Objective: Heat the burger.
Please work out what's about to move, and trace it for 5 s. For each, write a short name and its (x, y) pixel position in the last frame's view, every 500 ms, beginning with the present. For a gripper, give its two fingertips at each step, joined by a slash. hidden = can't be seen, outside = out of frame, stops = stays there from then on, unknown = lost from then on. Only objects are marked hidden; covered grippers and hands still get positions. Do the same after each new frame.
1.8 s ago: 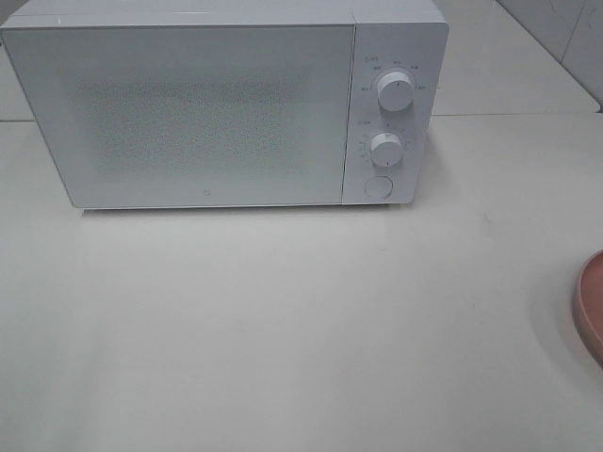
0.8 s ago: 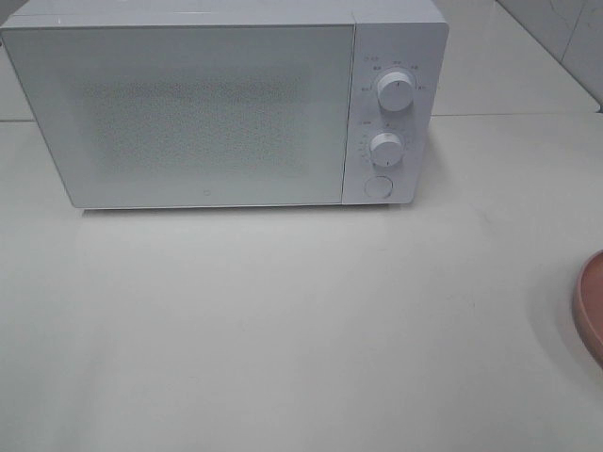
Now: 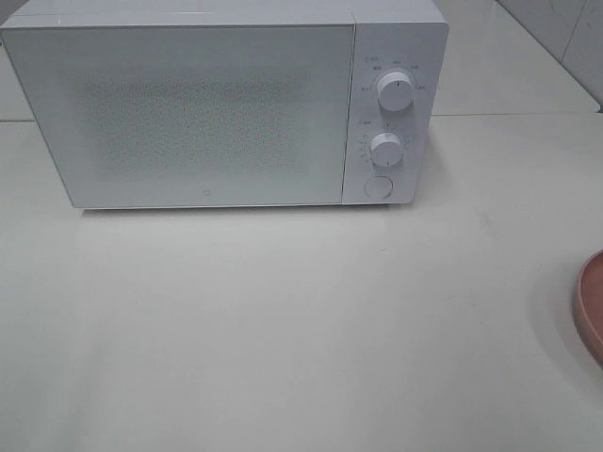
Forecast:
black robot gripper: outside outside outside (590, 94)/(597, 94) (573, 102)/(581, 102) (557, 124)/(564, 124) (520, 157)/(528, 157) (465, 187)/(473, 187) (434, 196)/(442, 196) (412, 201)/(419, 201) (423, 204)/(426, 201)

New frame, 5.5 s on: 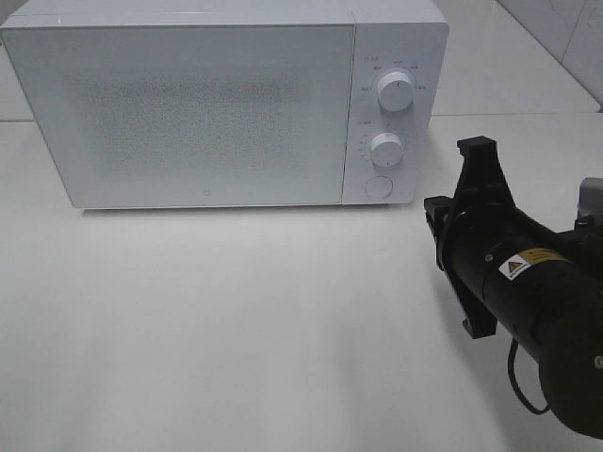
white microwave door: (193, 116) (193, 116) (193, 116) (193, 116) (193, 116) (193, 116) (193, 116) (193, 116) (192, 118) (189, 131) (185, 144)
black robot gripper: (433, 207)/(432, 201) (425, 238)/(425, 232) (410, 224)/(410, 217) (395, 206)/(395, 200) (380, 194)/(380, 188) (376, 189)/(376, 184) (380, 189)/(380, 183) (382, 188)/(382, 183) (378, 188)/(378, 183) stops

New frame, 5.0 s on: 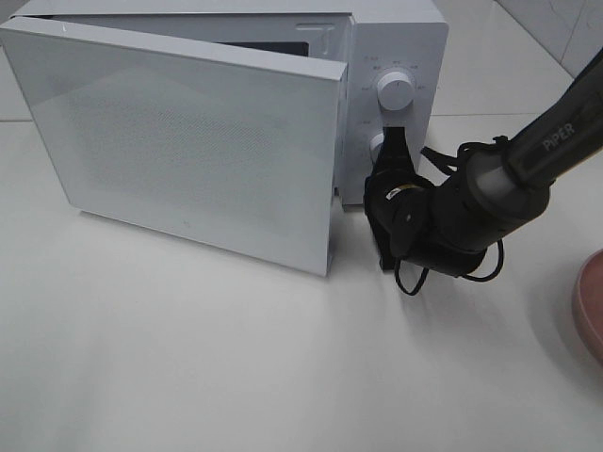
white microwave door: (185, 144) (132, 193) (81, 218) (78, 220) stops
black robot gripper: (376, 188)/(376, 183) (376, 188)/(376, 183) (381, 184)/(381, 178) (384, 211)/(384, 205) (390, 236)/(390, 230) (402, 256)/(410, 249) (437, 293)/(462, 285) (501, 336)/(547, 326) (555, 340)/(600, 325) (562, 330)/(601, 312) (595, 305)/(601, 290)

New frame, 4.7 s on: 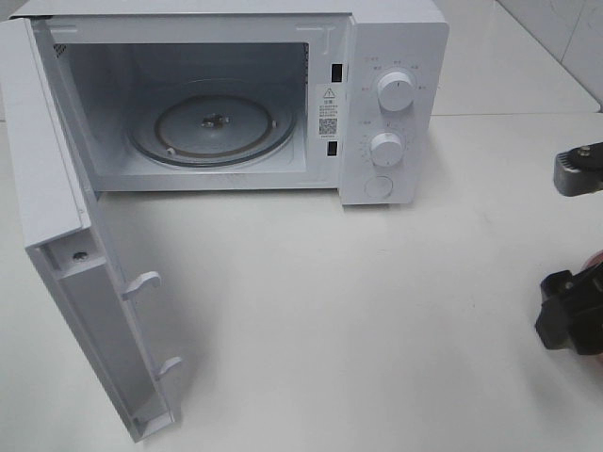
pink plate: (601, 311) (601, 311) (601, 311) (601, 311) (601, 311) (601, 311) (601, 311) (601, 301) hidden hidden (601, 275)
black robot gripper: (565, 326)/(601, 307) (586, 309)/(601, 294) (563, 321)/(601, 304) (557, 330)/(601, 313) (572, 331)/(600, 318) (584, 330)/(594, 322) (586, 330)/(595, 322) (594, 331)/(601, 324) (601, 313)/(601, 305) (601, 304)/(601, 297) (601, 314)/(601, 306)

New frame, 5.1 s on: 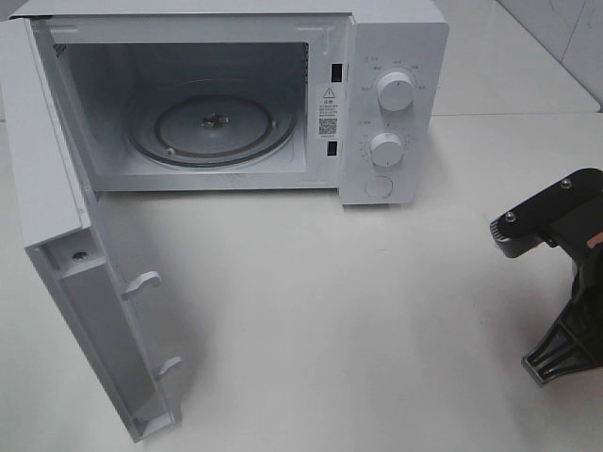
pink plate: (601, 275) (601, 273) (596, 274) (560, 267) (512, 253) (469, 246) (426, 238) (396, 233) (375, 229) (362, 233) (359, 249)
burger: hidden hidden (597, 232) (563, 222) (505, 207) (452, 199) (400, 191) (364, 186) (339, 183) (325, 188) (321, 206)
black robot gripper: (601, 316)/(601, 309) (601, 326)/(601, 316) (599, 333)/(600, 322) (577, 326)/(580, 314) (542, 309)/(543, 296) (508, 299)/(509, 286) (475, 288)/(475, 276) (453, 280)/(453, 268) (438, 273)/(439, 261) (432, 272)/(433, 260) (436, 284)/(437, 271)

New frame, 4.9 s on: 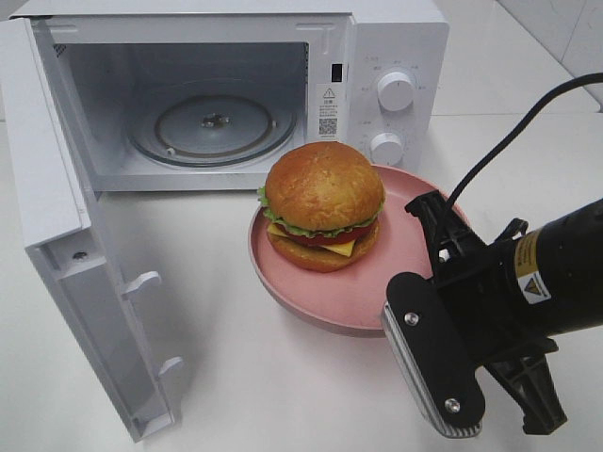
pink plate: (361, 249) (353, 249) (340, 219) (316, 207) (290, 199) (269, 186) (250, 172) (235, 164) (224, 159) (219, 149) (220, 139)
burger: (322, 206) (316, 205) (309, 173) (285, 162) (257, 156) (240, 146) (225, 133) (212, 127) (202, 124) (200, 113) (201, 102)
black robot gripper: (436, 284)/(437, 272) (433, 281)/(434, 268) (421, 250)/(422, 238) (391, 237)/(392, 225) (356, 229)/(357, 218) (326, 216)/(327, 205) (300, 201)/(301, 190) (278, 193)/(279, 183) (261, 187)/(262, 178) (250, 176)/(251, 167) (243, 167)/(244, 157)

